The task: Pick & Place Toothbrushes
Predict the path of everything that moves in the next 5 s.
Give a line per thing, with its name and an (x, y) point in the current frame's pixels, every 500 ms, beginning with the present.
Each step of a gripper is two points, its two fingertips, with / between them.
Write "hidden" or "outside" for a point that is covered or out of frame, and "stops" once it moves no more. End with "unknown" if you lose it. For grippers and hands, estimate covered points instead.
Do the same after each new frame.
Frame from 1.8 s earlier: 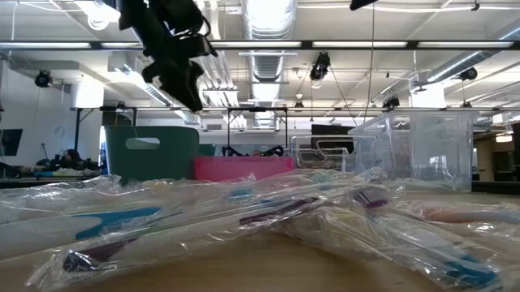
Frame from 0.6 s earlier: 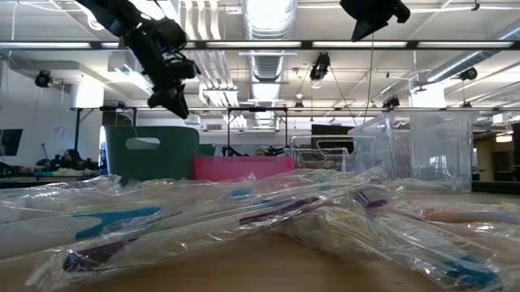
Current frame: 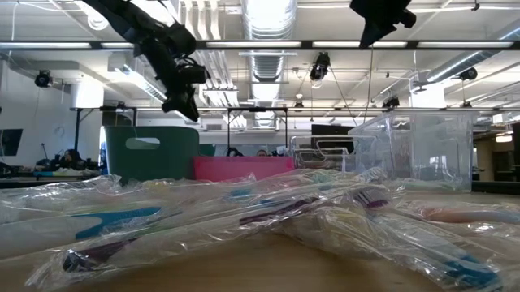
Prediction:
robot's left gripper: (195, 115)/(194, 118) (193, 108)/(192, 111) (184, 112)/(184, 115) (176, 110)/(175, 112) (179, 106)/(179, 108) (186, 105)/(184, 107) (184, 114)/(181, 117) (188, 120)/(185, 123) (187, 112)/(184, 115) (182, 124)/(176, 126) (176, 138)/(167, 141)
robot's right gripper: (361, 50)/(361, 50) (359, 50)/(359, 50) (338, 53)/(338, 53) (325, 67)/(325, 67) (328, 60)/(328, 60) (331, 59)/(331, 59) (332, 60)/(332, 60) (332, 61)/(333, 61) (332, 63)/(332, 63) (334, 66)/(334, 66) (333, 68)/(333, 68)

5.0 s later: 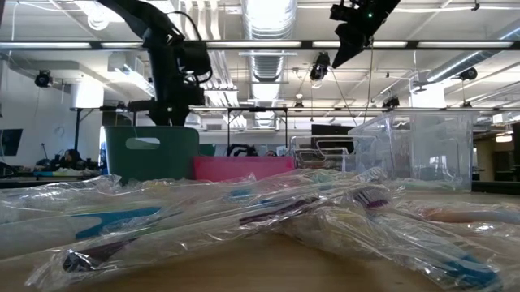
wrapped green and white toothbrush: hidden hidden hidden hidden hidden hidden hidden (242, 79) (275, 43) (297, 45) (312, 37)
robot's left gripper: (176, 138)/(167, 141) (175, 156)/(165, 158) (173, 173)/(164, 174) (171, 185)/(162, 186) (166, 183)/(163, 183) (170, 169)/(168, 169) (176, 136)/(174, 136) (232, 85)/(231, 84) (271, 36)/(271, 36) (292, 38)/(293, 37) (305, 27)/(306, 26)
robot's right gripper: (333, 68)/(333, 68) (335, 76)/(335, 76) (337, 77)/(337, 77) (338, 79)/(338, 79) (339, 84)/(339, 84) (339, 82)/(339, 82) (339, 82)/(339, 82) (334, 80)/(334, 80) (322, 69)/(322, 69) (316, 51)/(316, 53) (315, 47)/(316, 51)

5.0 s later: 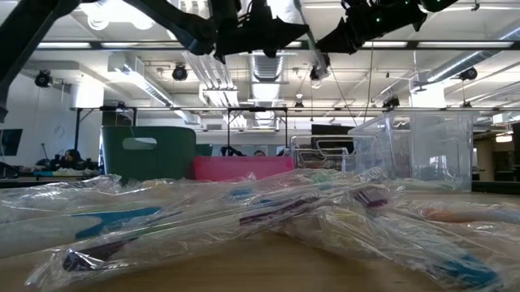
wrapped green and white toothbrush: (312, 37) (313, 36) (314, 34) (344, 55) (373, 77) (398, 97) (417, 109) (422, 141) (421, 184) stops
robot's left gripper: (305, 27)/(306, 26) (307, 21)/(308, 21) (307, 23)/(308, 20) (269, 63)/(271, 58) (245, 84)/(247, 80) (223, 62)/(225, 63) (212, 59)/(214, 61) (212, 63)/(214, 65) (212, 61)/(214, 63) (210, 67)/(213, 68) (210, 75)/(212, 73)
robot's right gripper: (315, 47)/(316, 51) (315, 50)/(317, 52) (316, 52)/(316, 52) (336, 56)/(336, 56) (377, 81)/(378, 81) (409, 101)/(410, 101) (427, 112)/(428, 113) (430, 140)/(432, 140) (412, 134)/(421, 135) (384, 97)/(393, 99) (375, 77)/(377, 78)

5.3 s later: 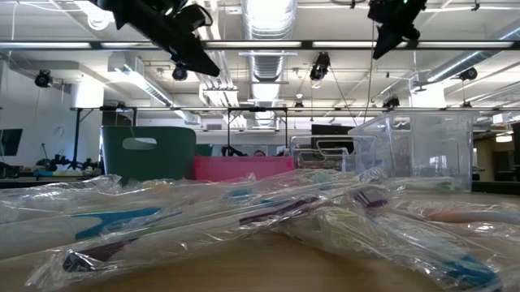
wrapped purple and white toothbrush: (258, 187) (258, 187) (258, 187) (258, 187) (258, 187) (258, 187) (258, 187) (258, 187) (262, 180) (265, 123) (238, 73)
robot's left gripper: (216, 74)/(217, 71) (226, 89)/(227, 84) (233, 126)/(234, 123) (233, 171)/(238, 171) (242, 157)/(247, 159) (239, 154)/(245, 156) (237, 188)/(242, 193) (236, 197)/(240, 200) (245, 192)/(245, 192) (254, 121)/(255, 121) (229, 39)/(230, 38)
robot's right gripper: (374, 61)/(374, 61) (367, 26)/(367, 26) (365, 30)/(365, 30) (363, 35)/(363, 35) stops

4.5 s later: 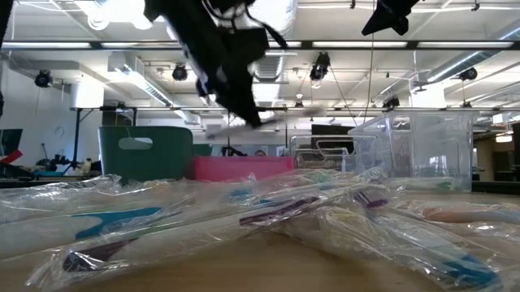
wrapped purple and white toothbrush: (265, 123) (238, 73) (212, 37) (194, 62) (187, 82) (180, 101) (178, 117) hidden hidden hidden hidden
robot's left gripper: (254, 121)/(255, 121) (229, 39)/(230, 38) (206, 39)/(207, 39) (188, 61)/(188, 62) (189, 77)/(188, 78) (176, 92)/(175, 92) (174, 114)/(173, 114) (164, 135)/(163, 135) (164, 146)/(158, 146) (166, 148)/(157, 149) (173, 132)/(165, 134)

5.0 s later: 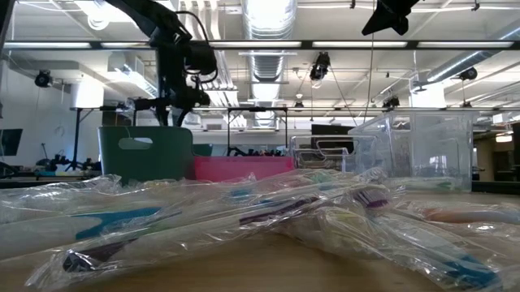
robot's left gripper: (173, 132)/(165, 134) (205, 103)/(201, 103) (219, 65)/(219, 63) (211, 37)/(211, 37) (195, 15)/(195, 14) (186, 28)/(186, 27) (173, 5)/(173, 4) (127, 27)/(126, 26) (29, 122)/(16, 114) outside outside
robot's right gripper: (363, 35)/(363, 35) (363, 35)/(363, 35) (363, 35)/(363, 35) (351, 20)/(351, 20) outside outside (329, 13)/(329, 13) (356, 37)/(356, 37) (358, 43)/(358, 44) stops

